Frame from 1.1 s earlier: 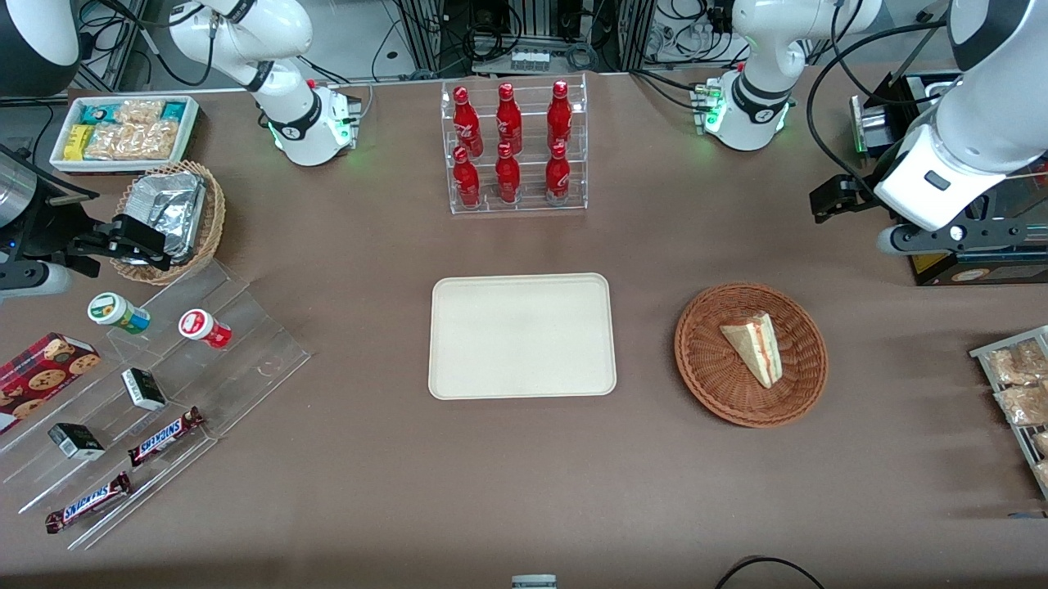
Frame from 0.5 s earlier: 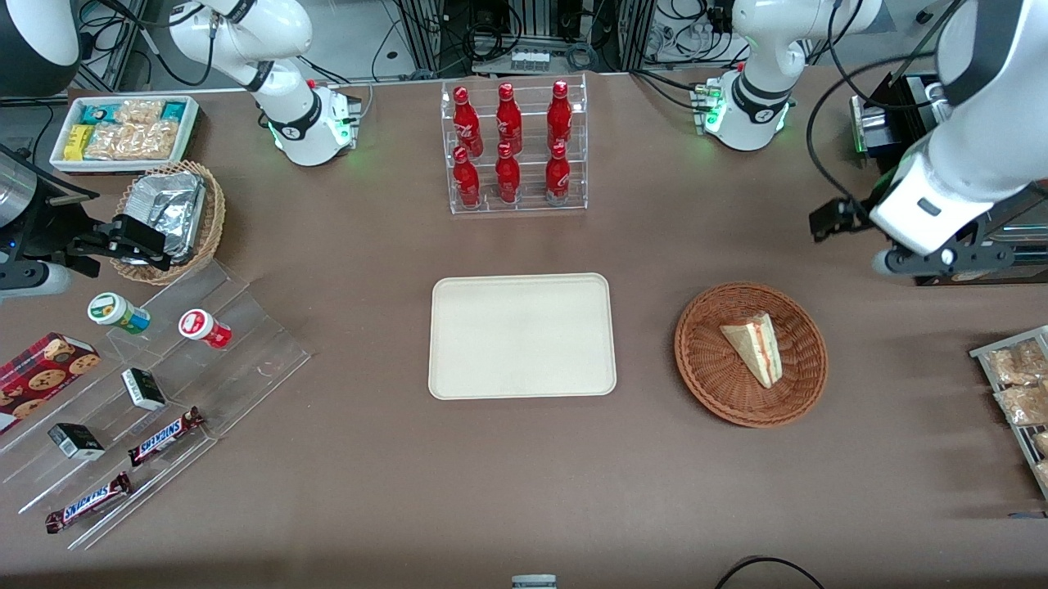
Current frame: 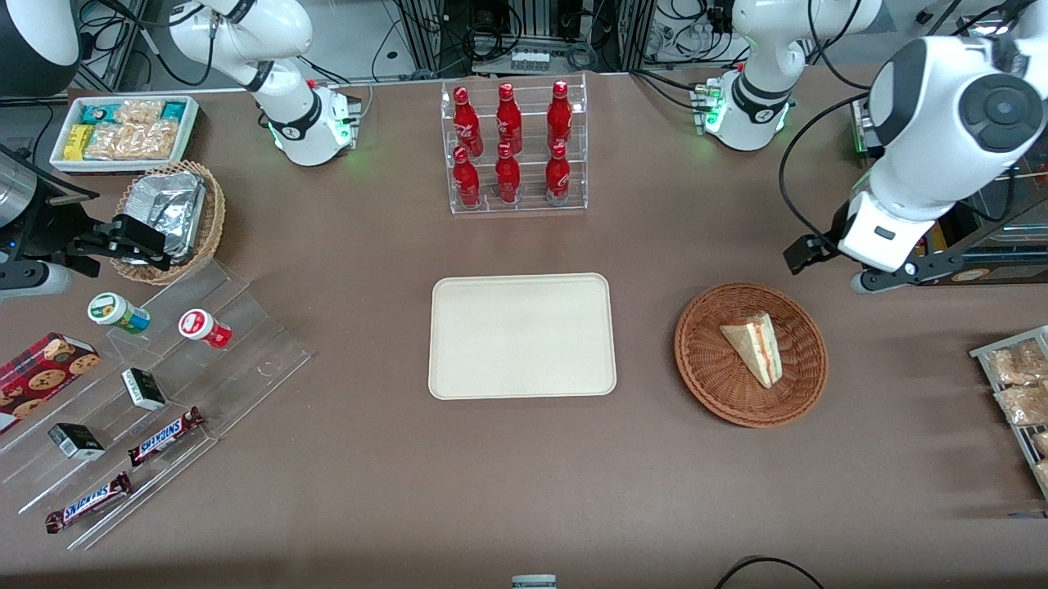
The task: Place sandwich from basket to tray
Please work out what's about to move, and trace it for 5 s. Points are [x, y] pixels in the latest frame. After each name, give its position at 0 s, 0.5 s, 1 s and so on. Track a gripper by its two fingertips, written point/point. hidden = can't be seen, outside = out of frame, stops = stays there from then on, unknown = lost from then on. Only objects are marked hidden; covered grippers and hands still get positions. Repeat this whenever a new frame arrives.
triangular sandwich: [755, 347] [755, 347] [755, 347] [755, 347] [756, 348] [761, 349] [739, 336] [665, 332] [618, 326] [590, 330] [565, 335]
gripper: [794, 269]/[848, 255] [764, 287]/[807, 266] [743, 311]/[783, 292] [741, 324]/[781, 309] [753, 328]/[769, 322] [762, 328]/[770, 325] [748, 312]/[755, 310] [672, 295]/[680, 295] [616, 288]/[623, 288] [585, 298]/[592, 298] [566, 299]/[573, 299]

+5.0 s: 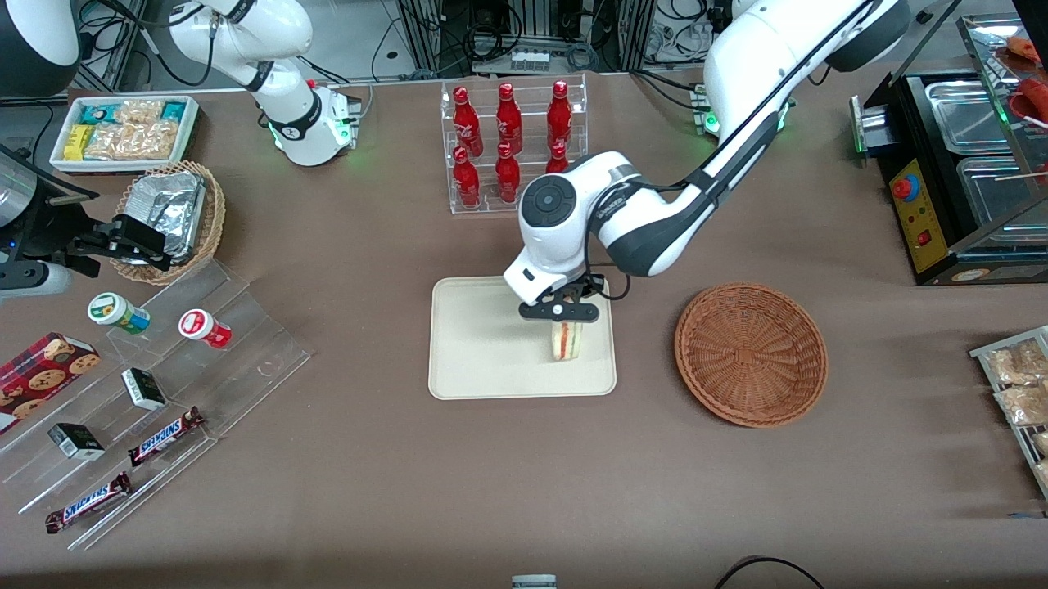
triangular sandwich: [565, 335] [560, 345] stops
gripper: [566, 299]/[573, 299] [561, 310]/[568, 310] [564, 317]/[570, 317] [558, 324]/[564, 324] [549, 325]/[568, 324] [533, 329]/[578, 324] [548, 309]/[599, 298] [594, 298]/[650, 282] [671, 280]/[734, 271] [746, 259]/[813, 259] [839, 247]/[909, 244]

